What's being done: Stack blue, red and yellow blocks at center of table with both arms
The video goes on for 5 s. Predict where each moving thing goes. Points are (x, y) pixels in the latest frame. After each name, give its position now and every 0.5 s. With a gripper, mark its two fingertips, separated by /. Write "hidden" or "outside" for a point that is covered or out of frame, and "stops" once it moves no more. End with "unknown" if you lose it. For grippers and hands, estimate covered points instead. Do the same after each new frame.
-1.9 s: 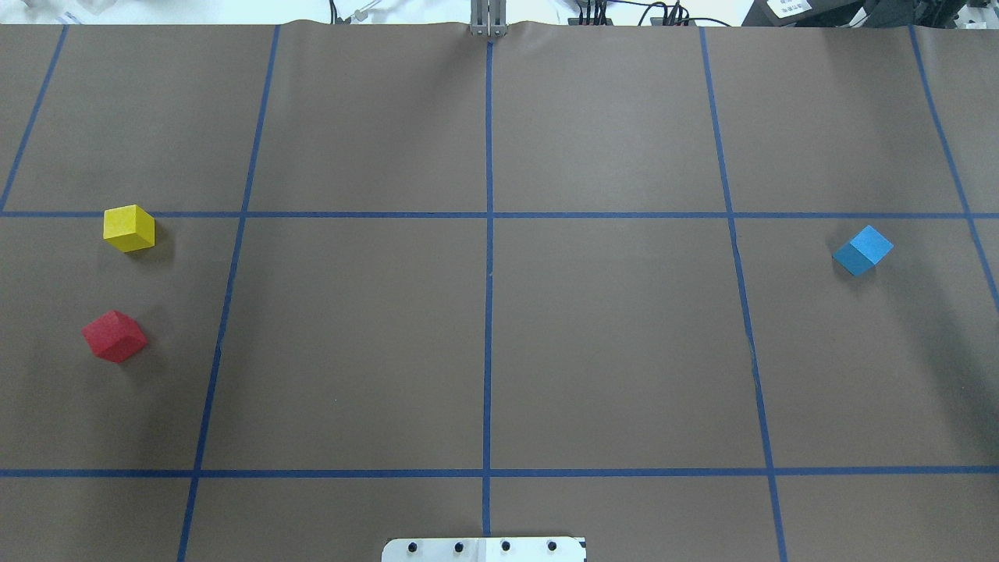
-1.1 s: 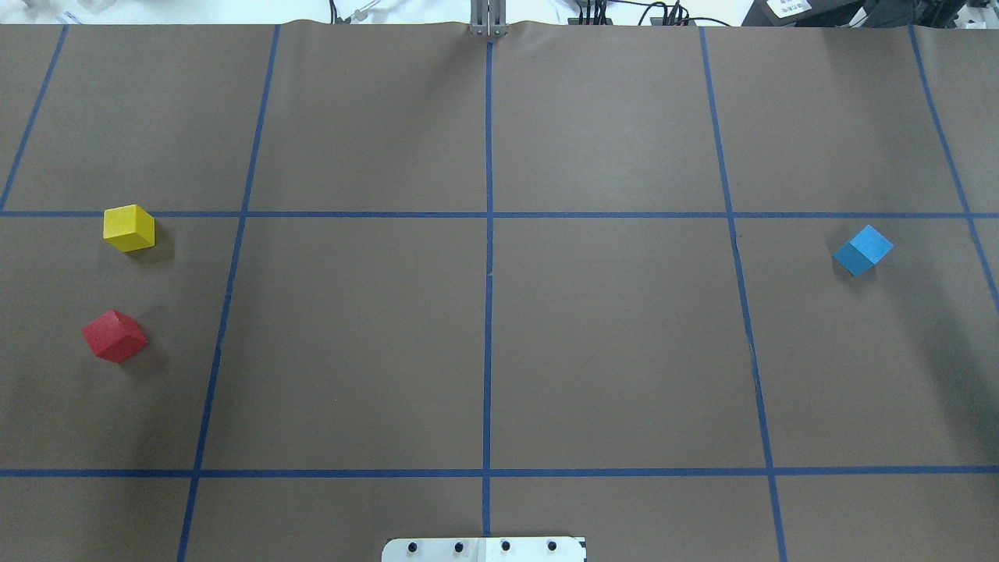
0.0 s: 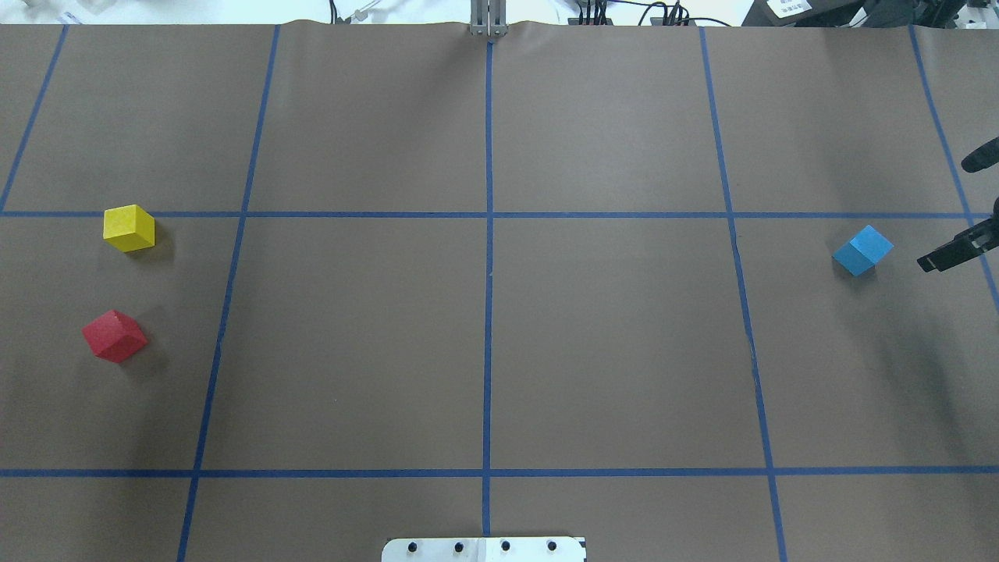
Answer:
blue block: (863, 250) (863, 250) (863, 249) (856, 245) (850, 241) (812, 224) (671, 221) (556, 234) (520, 246) (499, 256) (493, 261)
robot's right gripper: (925, 264)/(969, 238) (880, 272)/(916, 244) (866, 272)/(900, 247) (855, 265)/(888, 241) (852, 264)/(878, 246) (806, 232)/(830, 220) (649, 228)/(679, 226) (535, 239)/(567, 243) (499, 250)/(531, 254) (484, 264)/(516, 268) (479, 267)/(511, 271)

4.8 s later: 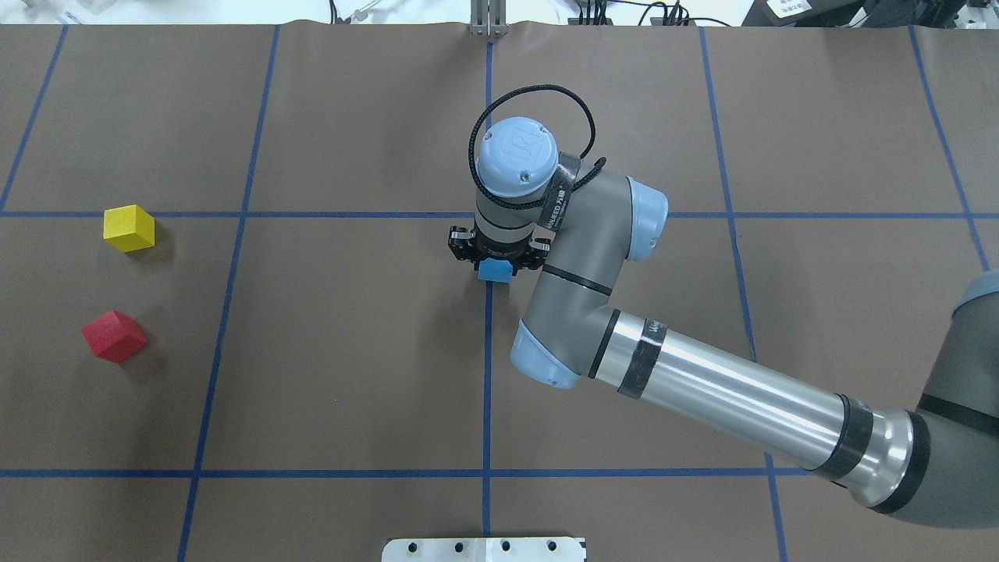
red block: (115, 336) (115, 336) (115, 336) (115, 336) (115, 336) (115, 336) (115, 336) (115, 336) (115, 335) (133, 322) (205, 279)
robot's left gripper: outside outside outside outside outside/(50, 250) (76, 324)/(137, 296) (69, 345)/(132, 317) (76, 352)/(138, 325) (87, 355)/(141, 331) (108, 345)/(144, 329) (188, 293)/(225, 282)
robot's right gripper: (482, 267)/(514, 271) (478, 267)/(510, 271) (474, 262)/(509, 266) (478, 240)/(536, 250) (607, 227)/(665, 234) (700, 230)/(757, 228) (722, 232)/(779, 230) (728, 231)/(786, 229) (729, 231)/(786, 229) (730, 232)/(788, 230) (744, 238)/(802, 234)

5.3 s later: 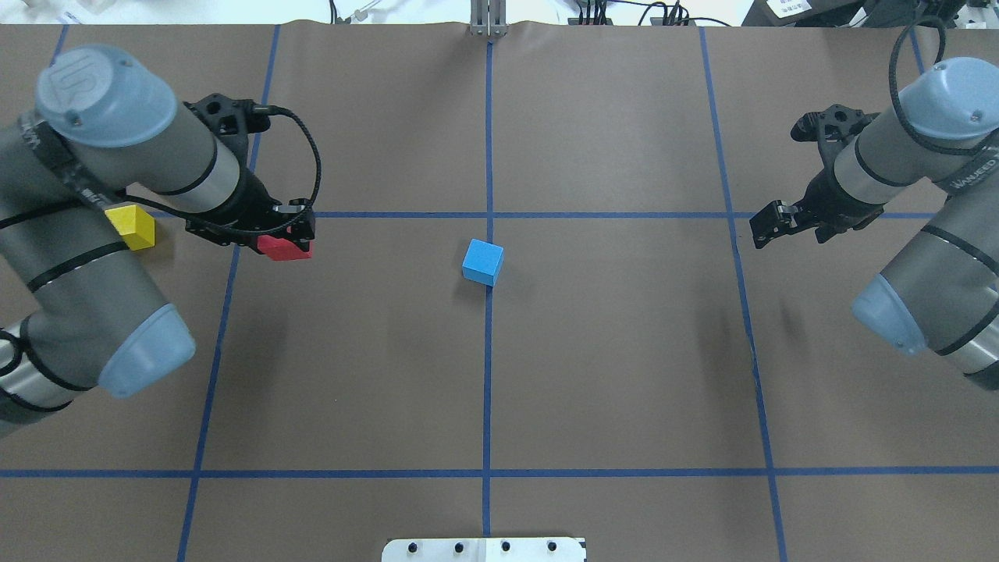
red block: (283, 237) (394, 217) (455, 209) (470, 224) (479, 249) stops
robot's left gripper: (266, 249)/(304, 246) (373, 225)/(409, 231) (444, 210)/(478, 220) (454, 225)/(487, 237) (464, 252)/(497, 264) (465, 255)/(497, 267) (465, 254)/(497, 266) (465, 253)/(498, 265) (464, 252)/(496, 264) (463, 251)/(496, 263) (453, 243)/(508, 264)

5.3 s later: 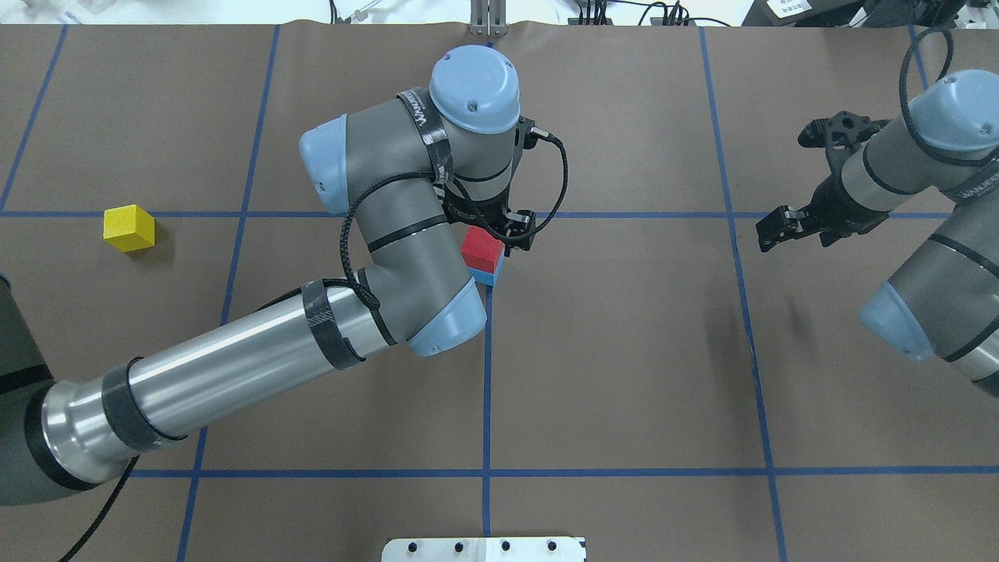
yellow block: (128, 228) hidden hidden (128, 228) (128, 228) (130, 227) (132, 226) (139, 222) (230, 196) (333, 185) (426, 206)
robot's left gripper: (448, 232)/(505, 252) (342, 190)/(404, 205) (181, 186)/(245, 196) (93, 201)/(157, 205) (81, 217)/(140, 216) (86, 222)/(145, 218) (94, 224)/(147, 221) (122, 220)/(154, 217) (189, 182)/(222, 178) (320, 181)/(354, 177) (416, 200)/(451, 199)
robot's right gripper: (764, 247)/(820, 241) (764, 247)/(820, 241) (766, 247)/(822, 242) (765, 247)/(821, 241) (759, 244)/(815, 238) (755, 243)/(811, 237) (755, 242)/(811, 236) (756, 242)/(812, 236) (781, 223)/(838, 219) (848, 212)/(907, 205) (915, 218)/(969, 210)

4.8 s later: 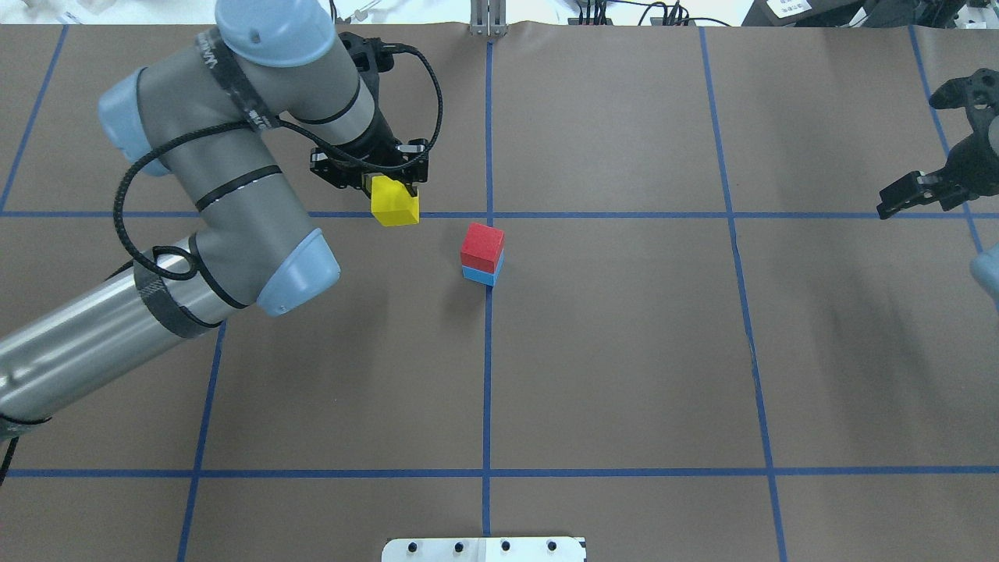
yellow block: (395, 200) (459, 213) (478, 216) (479, 223) stops
robot's left gripper: (377, 194)/(412, 192) (445, 207)/(480, 206) (462, 208)/(498, 210) (461, 214)/(496, 219) (471, 223)/(506, 229) (471, 223)/(506, 231) (469, 220)/(503, 228) stops
robot's right gripper: (883, 213)/(941, 205) (933, 224)/(987, 217) stops

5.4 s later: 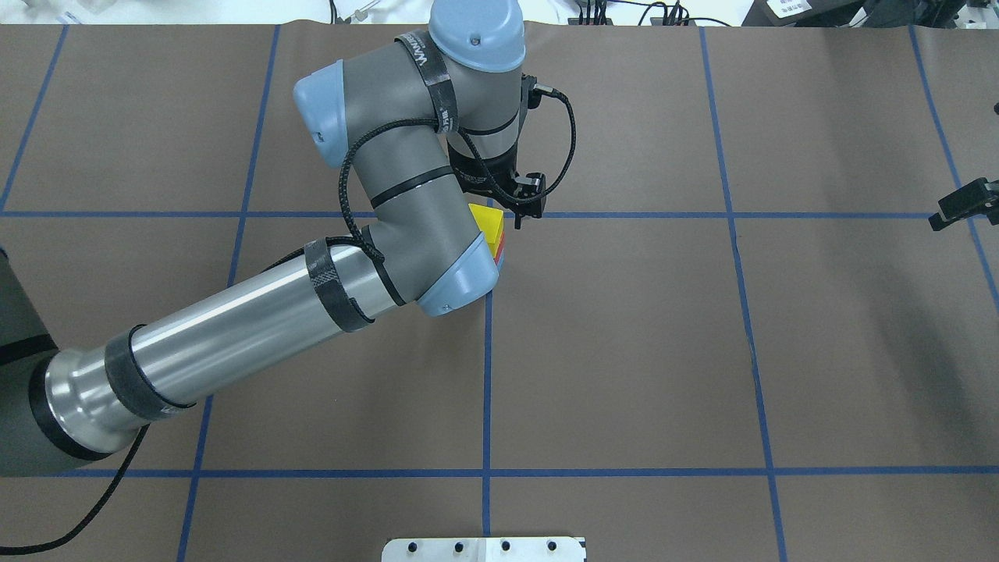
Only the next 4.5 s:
robot's left gripper: (454, 207)/(515, 223) (347, 189)/(412, 203) (89, 161)/(159, 182) outside outside outside outside outside outside outside
robot's right gripper: (935, 225)/(989, 219) (933, 221)/(986, 215) (941, 214)/(995, 207) (952, 199)/outside (963, 193)/outside (976, 181)/outside stops

